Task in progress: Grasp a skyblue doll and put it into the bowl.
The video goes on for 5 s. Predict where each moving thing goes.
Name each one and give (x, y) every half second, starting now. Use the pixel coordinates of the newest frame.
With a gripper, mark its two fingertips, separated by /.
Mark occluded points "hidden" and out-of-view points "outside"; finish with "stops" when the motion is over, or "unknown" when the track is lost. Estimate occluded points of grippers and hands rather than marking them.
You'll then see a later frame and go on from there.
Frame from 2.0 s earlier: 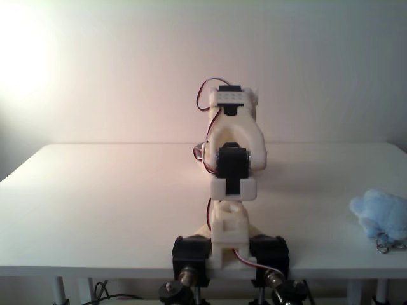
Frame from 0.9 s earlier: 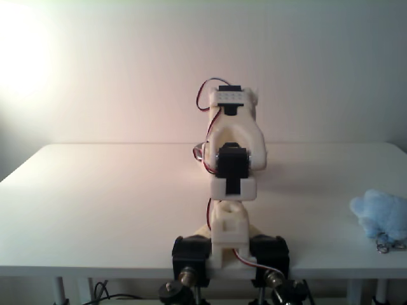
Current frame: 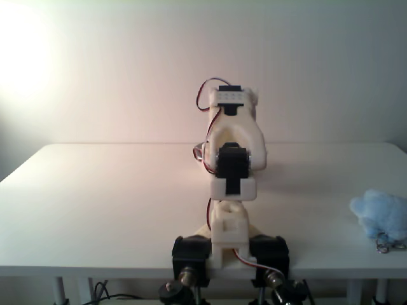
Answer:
sky-blue plush doll with keychain: (385, 215) (385, 215) (385, 215) (385, 215) (385, 215) (385, 215) (385, 215) (385, 215) (383, 216) (377, 218) (376, 219)
white robot gripper: (235, 179)/(228, 179) (235, 179)/(191, 167) (238, 141)/(181, 122) (269, 105)/(215, 94) (294, 85)/(236, 77) (336, 112)/(288, 87) (387, 138)/(348, 108) (406, 170)/(379, 140) (400, 204)/(374, 169) (384, 235)/(359, 195) (379, 241)/(359, 204)

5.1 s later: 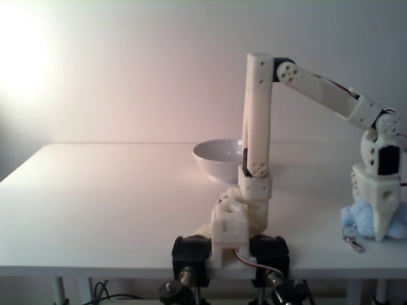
sky-blue plush doll with keychain: (376, 219) (380, 220) (383, 221) (406, 188) (375, 119) (344, 51) (269, 51) (239, 87) (237, 123) (237, 137) (235, 144)
white robot gripper: (379, 241)/(359, 205) (379, 228)/(371, 219) (383, 233)/(377, 224) (406, 196)/(406, 189) (378, 127)/(373, 122) (350, 58)/(338, 55) (273, 56)/(261, 56) (241, 93)/(228, 93) (238, 129)/(226, 129) (238, 141)/(221, 140) (238, 139)/(210, 132)

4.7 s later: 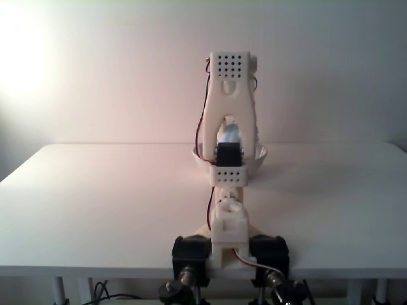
sky-blue plush doll with keychain: (237, 140) (233, 147) (231, 152) (231, 152) (231, 152) hidden hidden hidden hidden hidden hidden
white robot gripper: (238, 144)/(217, 141) (238, 135)/(206, 126) (239, 104)/(197, 92) (239, 59)/(193, 47) (238, 69)/(195, 57) (236, 119)/(209, 113) (234, 170)/(223, 169) (233, 180)/(227, 180) stops

